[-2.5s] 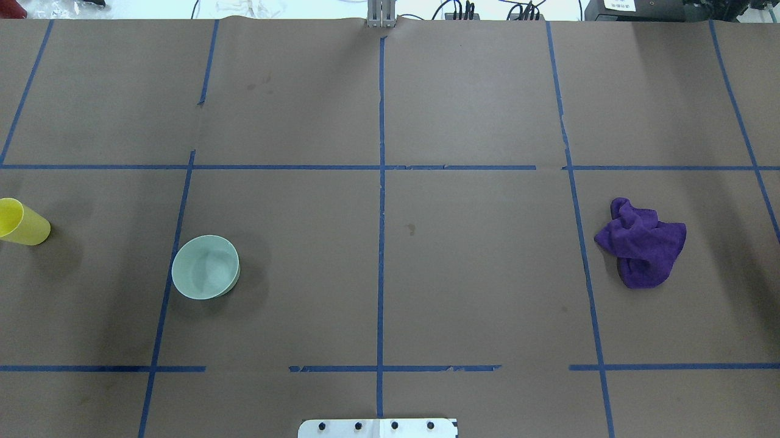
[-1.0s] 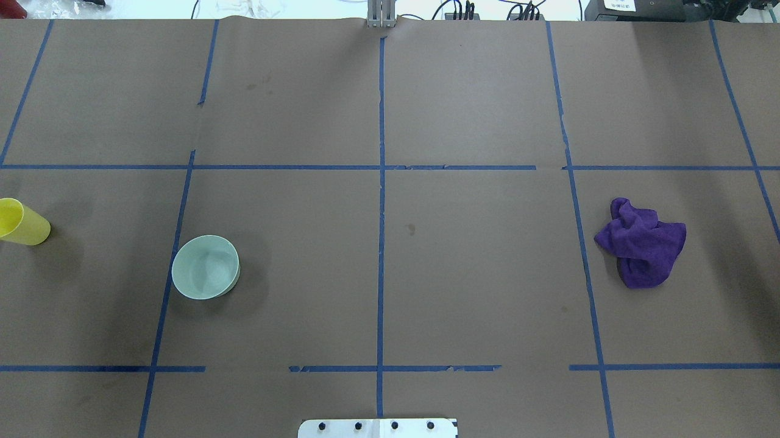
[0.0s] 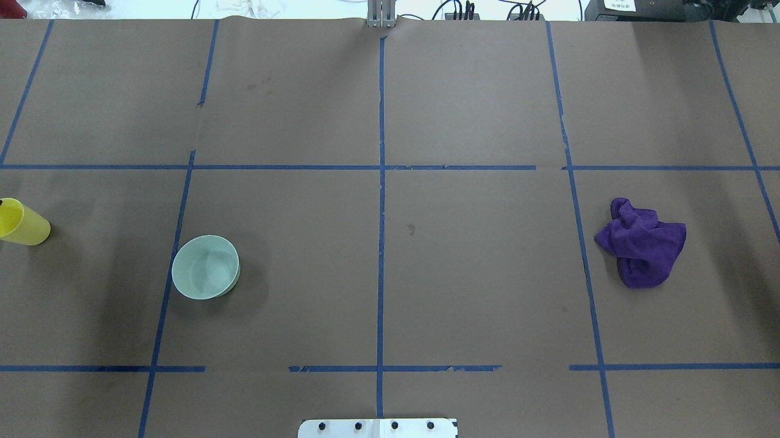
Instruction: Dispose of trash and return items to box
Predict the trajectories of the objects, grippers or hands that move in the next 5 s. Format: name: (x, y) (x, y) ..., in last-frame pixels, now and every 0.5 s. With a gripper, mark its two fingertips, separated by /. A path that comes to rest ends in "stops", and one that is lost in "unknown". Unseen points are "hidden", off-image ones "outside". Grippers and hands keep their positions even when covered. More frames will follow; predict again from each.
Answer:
yellow cup: (21, 221) (21, 221) (21, 222) (18, 216) (12, 192) hidden hidden hidden hidden hidden hidden
right gripper: outside outside outside outside outside outside (700, 181)/(740, 185) (713, 209)/(755, 216) (696, 224)/(740, 235) (651, 217)/(695, 231) (625, 222)/(667, 235)

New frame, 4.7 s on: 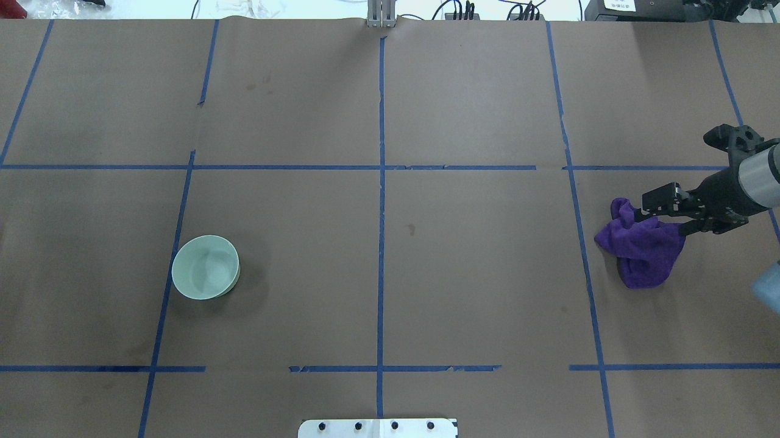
pale green bowl: (206, 266) (206, 266) (206, 266) (206, 266) (206, 266) (206, 266) (206, 266) (202, 256) (144, 204) hidden hidden
purple cloth: (641, 243) (641, 243) (664, 231) (690, 218) (716, 205) (746, 183) (771, 179) hidden hidden hidden hidden
left gripper: outside outside outside outside (201, 259)/(177, 263) (198, 276)/(177, 279) (188, 276)/(181, 279) (182, 259)/(175, 262) (126, 206)/(118, 208) outside outside
right gripper: (636, 215)/(680, 230) (620, 225)/(661, 238) (656, 215)/(686, 225) (697, 203)/(716, 210) (739, 191)/(745, 195) outside outside outside outside outside outside

